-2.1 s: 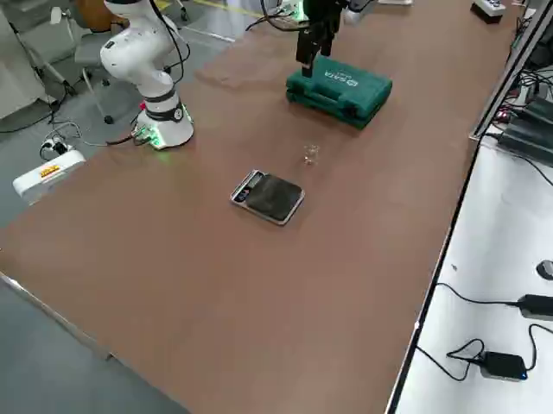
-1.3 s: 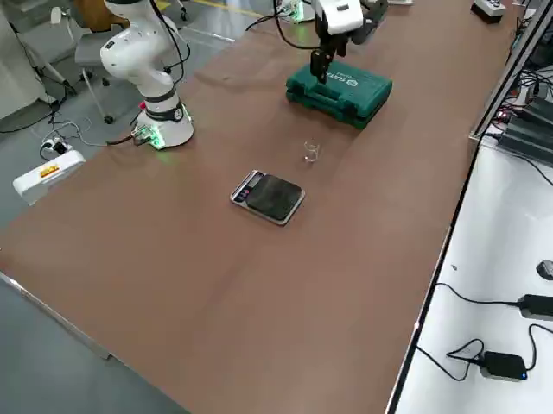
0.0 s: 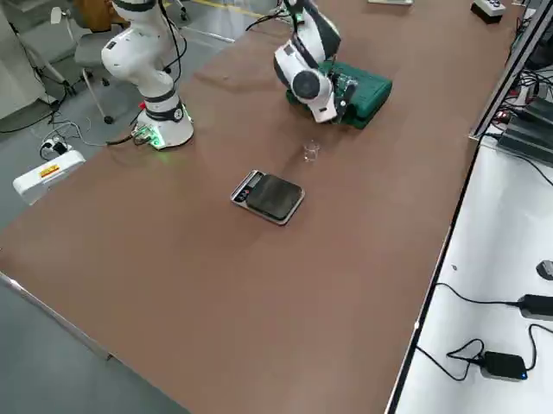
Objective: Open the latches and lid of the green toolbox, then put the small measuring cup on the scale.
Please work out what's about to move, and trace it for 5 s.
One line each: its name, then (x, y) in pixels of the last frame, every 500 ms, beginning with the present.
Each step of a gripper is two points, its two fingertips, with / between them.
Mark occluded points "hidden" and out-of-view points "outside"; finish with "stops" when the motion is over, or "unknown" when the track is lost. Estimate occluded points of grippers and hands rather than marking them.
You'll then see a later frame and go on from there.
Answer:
robot's right gripper: (322, 106)/(334, 83) (321, 111)/(331, 90) (324, 105)/(331, 88) (321, 108)/(328, 94) (322, 106)/(328, 94) (323, 104)/(327, 94) (324, 101)/(326, 96) (324, 100)/(326, 95) (327, 93)/(329, 88) (331, 82)/(334, 77) (335, 69)/(337, 64)

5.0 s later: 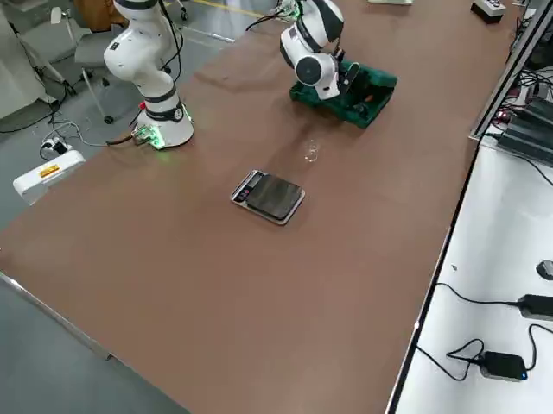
green toolbox: (343, 90) (345, 87) (346, 84) (347, 82) (348, 79) (349, 75) (350, 71) (354, 68) (359, 64) stops
robot's left gripper: outside outside outside (407, 7)/(407, 7) (405, 8)/(405, 8) (401, 12)/(401, 12) (393, 24)/(393, 24) (385, 25)/(385, 25) stops
robot's right gripper: (335, 69)/(337, 64) (338, 57)/(342, 51) (341, 52)/(345, 46) (343, 47)/(349, 39) (346, 40)/(354, 30) (349, 34)/(358, 23) (354, 23)/(363, 12) (358, 14)/(367, 3) (362, 13)/(371, 2) (363, 23)/(377, 8) (354, 32)/(371, 8)

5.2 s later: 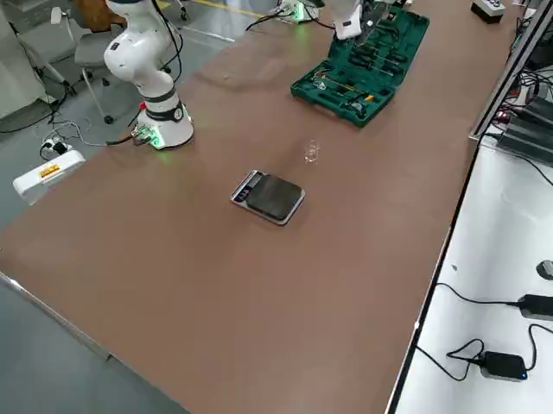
green toolbox: (361, 64) (361, 64) (361, 64) (362, 64) (361, 67) (359, 71) (356, 76) (355, 78) (353, 79) (353, 82) (352, 84)
robot's left gripper: (387, 22)/(387, 22) (387, 22)/(387, 22) (388, 24)/(388, 24) (390, 26)/(390, 26) (392, 27)/(392, 27) (392, 34)/(392, 34) (391, 35)/(391, 35) (390, 39)/(390, 39) (390, 41)/(390, 41) (390, 41)/(390, 41) (411, 10)/(411, 9)
robot's right gripper: (347, 40)/(363, 15) (307, 56)/(325, 34) (289, 47)/(309, 29) (287, 47)/(306, 29) (310, 71)/(330, 54) (316, 105)/(335, 89) (312, 122)/(329, 109) (314, 133)/(331, 120) (314, 140)/(329, 129) (313, 143)/(326, 132) (313, 144)/(323, 136)

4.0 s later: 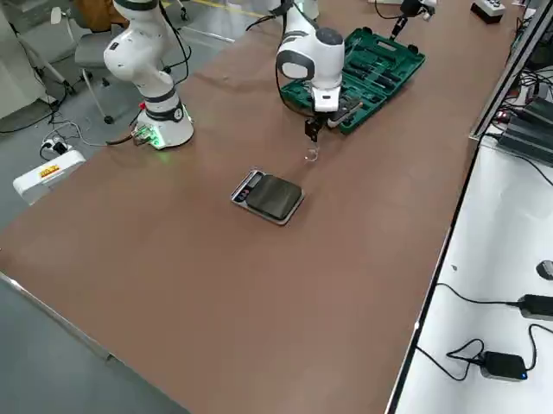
small clear measuring cup: (311, 152) (311, 152) (311, 152) (311, 152) (311, 152) (311, 153) (305, 157) (298, 162) (291, 168) (283, 178) (275, 189)
robot's left gripper: (390, 41)/(390, 41) (390, 41)/(390, 41) (411, 10)/(411, 9) outside outside outside outside outside outside stops
robot's right gripper: (314, 140)/(329, 129) (313, 143)/(326, 132) (313, 144)/(323, 136) (314, 145)/(320, 141) (315, 147)/(318, 144) (315, 147)/(317, 146) (315, 147)/(317, 146) (312, 141)/(313, 140) (298, 155)/(299, 154) (282, 179)/(283, 178) (277, 182)/(278, 181)

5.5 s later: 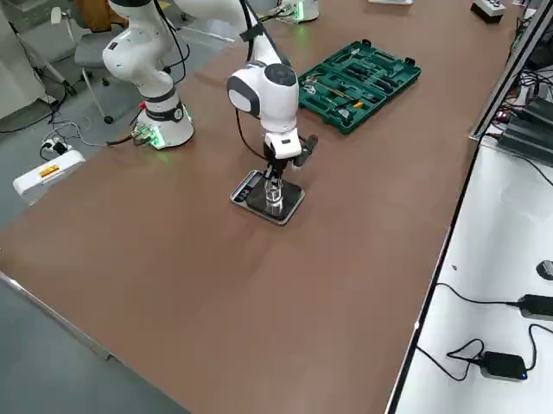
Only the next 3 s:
robot's right gripper: (276, 184)/(277, 182) (275, 185)/(277, 182) (272, 185)/(277, 179) (276, 176)/(280, 169) (282, 147)/(289, 137) (295, 92)/(309, 72) (311, 51)/(326, 32)

